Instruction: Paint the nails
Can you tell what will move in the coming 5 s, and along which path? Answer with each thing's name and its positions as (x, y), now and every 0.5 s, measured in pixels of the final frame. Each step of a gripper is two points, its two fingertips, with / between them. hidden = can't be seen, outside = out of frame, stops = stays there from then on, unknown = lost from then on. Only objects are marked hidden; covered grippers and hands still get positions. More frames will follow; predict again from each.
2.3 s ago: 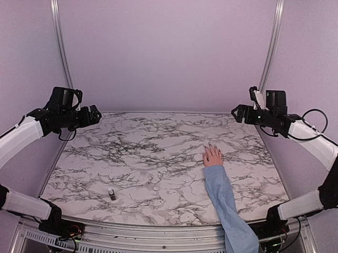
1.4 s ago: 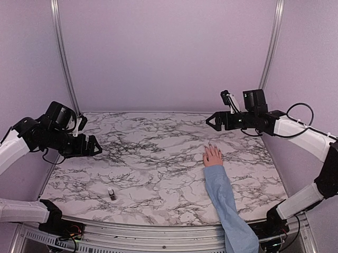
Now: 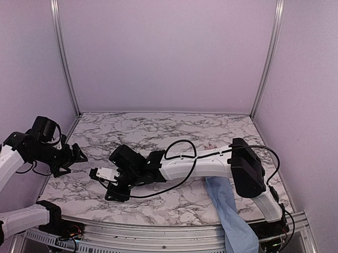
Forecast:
nail polish bottle with white cap: hidden hidden hidden (112, 193) (126, 161) (158, 126) (173, 117) (179, 118) (178, 119) (177, 120) (175, 120)
robot's left gripper: (70, 171)/(87, 160) (71, 172)/(87, 160) (71, 172)/(88, 161) (72, 171)/(89, 160) (78, 156)/(92, 145) (106, 139)/(119, 136) (133, 122)/(146, 132) (158, 122)/(173, 133) (170, 125)/(179, 132) (171, 121)/(180, 128) (171, 122)/(177, 126)
robot's right gripper: (107, 198)/(110, 188) (106, 194)/(109, 185) (107, 194)/(110, 187) (109, 191)/(110, 188) (123, 159)/(125, 157) (157, 118)/(159, 116) (171, 113)/(173, 112) (181, 111)/(184, 112) (180, 113)/(183, 114) (177, 113)/(180, 114) (175, 113)/(178, 114)

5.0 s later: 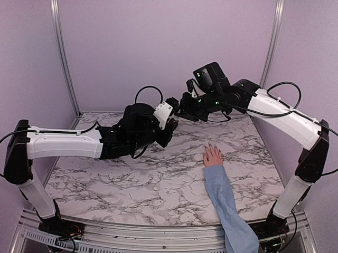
nail polish bottle with white cap: (175, 120) (173, 118) (172, 115) (169, 110) (170, 103) (171, 102) (172, 103) stops
robot's left gripper: (171, 122)/(177, 126) (172, 122)/(176, 125) (172, 120)/(176, 123) (169, 113)/(172, 115) (171, 106)/(173, 108) (175, 105)/(177, 108) (174, 107)/(175, 109) (173, 107)/(173, 109) (172, 107)/(173, 110) (175, 107)/(176, 111) (176, 108)/(177, 109)
robot's right gripper: (175, 113)/(178, 114) (175, 113)/(178, 114) (173, 110)/(175, 111) (167, 102)/(169, 102) (166, 93)/(167, 93) (158, 93)/(160, 93) (159, 95)/(161, 95) (162, 96)/(163, 96) stops

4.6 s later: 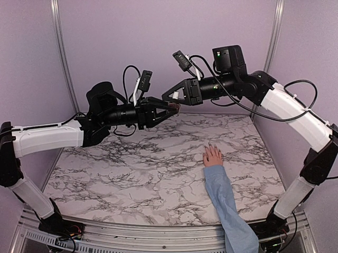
nail polish bottle with white cap: (174, 105) (174, 103) (167, 102) (166, 106) (166, 108) (167, 104) (170, 101) (174, 101) (178, 106) (179, 113) (179, 115)
robot's left gripper: (175, 107)/(176, 111) (176, 107)/(176, 109) (168, 104)/(170, 106) (167, 109)/(170, 110) (167, 111)/(170, 112) (169, 108)/(170, 110) (172, 104)/(171, 106) (175, 104)/(175, 106) (180, 111)/(182, 112) (178, 120)/(180, 122) (179, 118)/(182, 120)
robot's right gripper: (163, 98)/(164, 98) (162, 97)/(165, 96) (165, 91)/(173, 93) (165, 94)/(171, 96) (164, 99)/(166, 99) (164, 95)/(165, 95) (167, 90)/(166, 89) (176, 87)/(184, 80) (188, 79)/(206, 72) (182, 91)/(196, 89) (180, 99)/(190, 99)

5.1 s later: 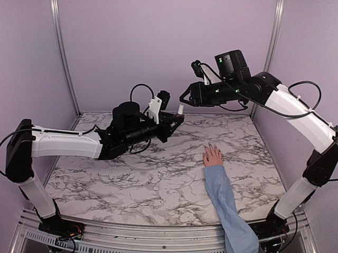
nail polish bottle with white cap: (180, 114) (179, 113) (179, 113) (180, 111) (185, 104) (186, 101) (184, 105) (182, 106) (182, 105) (181, 103) (183, 99)
robot's left gripper: (179, 118)/(182, 120) (179, 116)/(183, 118) (178, 117)/(182, 119) (182, 113)/(184, 115) (189, 104)/(189, 106) (190, 104)/(190, 107) (184, 106)/(186, 108) (181, 111)/(184, 113) (180, 109)/(184, 112) (182, 107)/(184, 109) (186, 104)/(186, 106)
robot's right gripper: (180, 99)/(189, 100) (179, 105)/(186, 105) (178, 106)/(181, 106) (179, 102)/(181, 101) (183, 89)/(184, 88) (186, 90)/(186, 85) (179, 92)/(187, 91) (179, 101)/(186, 101) (180, 101)/(183, 101) (180, 98)/(182, 98) (182, 94)/(183, 93)

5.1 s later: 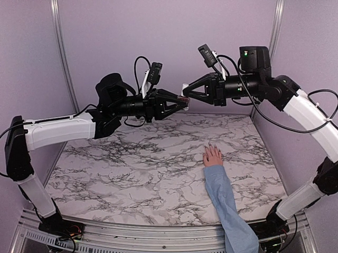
nail polish bottle with white cap: (184, 98) (186, 105) (186, 107) (186, 109) (186, 108) (187, 105) (188, 100) (188, 105) (184, 105) stops
robot's left gripper: (187, 103)/(186, 105) (187, 108)/(188, 110) (188, 110)/(190, 112) (185, 111)/(189, 113) (186, 112)/(189, 114) (189, 109)/(191, 111) (192, 105)/(192, 107) (190, 107)/(192, 109) (183, 108)/(186, 110) stops
robot's right gripper: (183, 93)/(184, 91) (181, 93)/(184, 88) (180, 94)/(188, 94) (182, 101)/(189, 101) (183, 104)/(185, 104) (182, 100)/(184, 99) (183, 95)/(183, 93) (177, 95)/(180, 92) (180, 96)/(186, 95) (182, 99)/(184, 99) (182, 99)/(183, 98)

